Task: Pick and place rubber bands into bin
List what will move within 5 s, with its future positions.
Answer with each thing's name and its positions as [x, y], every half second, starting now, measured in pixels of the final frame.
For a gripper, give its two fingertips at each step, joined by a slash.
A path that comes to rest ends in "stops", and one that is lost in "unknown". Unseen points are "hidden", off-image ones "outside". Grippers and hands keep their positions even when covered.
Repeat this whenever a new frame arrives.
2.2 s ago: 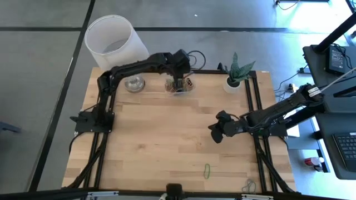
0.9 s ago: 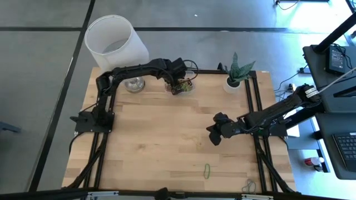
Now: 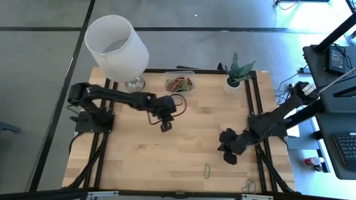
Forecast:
green rubber band: [207, 171] [207, 171] hidden hidden hidden hidden hidden hidden hidden hidden [187, 85]
robot's left gripper: [174, 119]/[174, 119] [159, 127]/[159, 127] [155, 130]/[155, 130] [155, 131]/[155, 131] [156, 130]/[156, 130] [157, 120]/[157, 120] [158, 116]/[158, 116] [159, 115]/[159, 115] [158, 120]/[158, 120] [156, 131]/[156, 131] [164, 130]/[164, 130]
robot's right gripper: [218, 150]/[218, 150] [215, 162]/[215, 162] [206, 168]/[206, 164] [196, 169]/[196, 168] [190, 138]/[190, 138] [184, 96]/[184, 96] [175, 75]/[175, 75] [179, 82]/[181, 80] [185, 82]/[189, 78] [185, 94]/[188, 90] [209, 129]/[209, 128]

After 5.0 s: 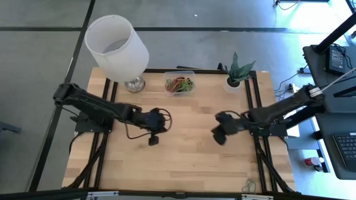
yellow rubber band: [190, 139] [190, 139] hidden hidden hidden hidden hidden hidden [179, 85] stops
robot's left gripper: [166, 130]/[166, 130] [189, 138]/[188, 139] [189, 136]/[189, 140] [187, 132]/[187, 132] [184, 91]/[184, 91] [179, 81]/[179, 81] [176, 82]/[177, 86] [177, 80]/[179, 84] [154, 93]/[156, 98] [154, 112]/[155, 117] [150, 112]/[151, 116]
robot's right gripper: [210, 131]/[211, 130] [229, 147]/[229, 147] [233, 151]/[233, 151] [230, 148]/[230, 148] [228, 146]/[228, 146] [222, 141]/[222, 141] [220, 139]/[220, 138] stops

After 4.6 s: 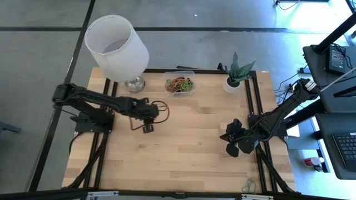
robot's left gripper: [154, 115]/[155, 119] [148, 111]/[148, 115] [140, 111]/[140, 115] [141, 113]/[141, 118] stops
robot's right gripper: [220, 138]/[220, 138] [219, 139]/[219, 139] [216, 136]/[216, 136] [216, 137]/[216, 136] [217, 139]/[217, 138] [224, 149]/[224, 149] [243, 171]/[243, 170] [253, 182]/[256, 176] [249, 190]/[254, 184] [247, 186]/[250, 182] [236, 175]/[236, 175]

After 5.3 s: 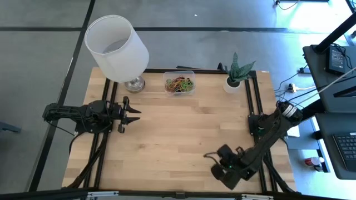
robot's right gripper: [222, 162]/[222, 162] [202, 133]/[202, 133] [180, 103]/[180, 103] [174, 74]/[175, 74] [176, 80]/[176, 79] [177, 84]/[179, 82] [179, 86]/[181, 82] [181, 91]/[181, 91] [192, 118]/[192, 118] [199, 126]/[199, 126] [212, 123]/[212, 123]

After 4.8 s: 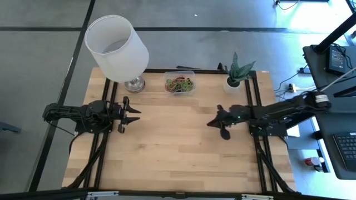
robot's right gripper: [206, 125]/[206, 125] [216, 117]/[216, 117] [222, 112]/[222, 112] stops

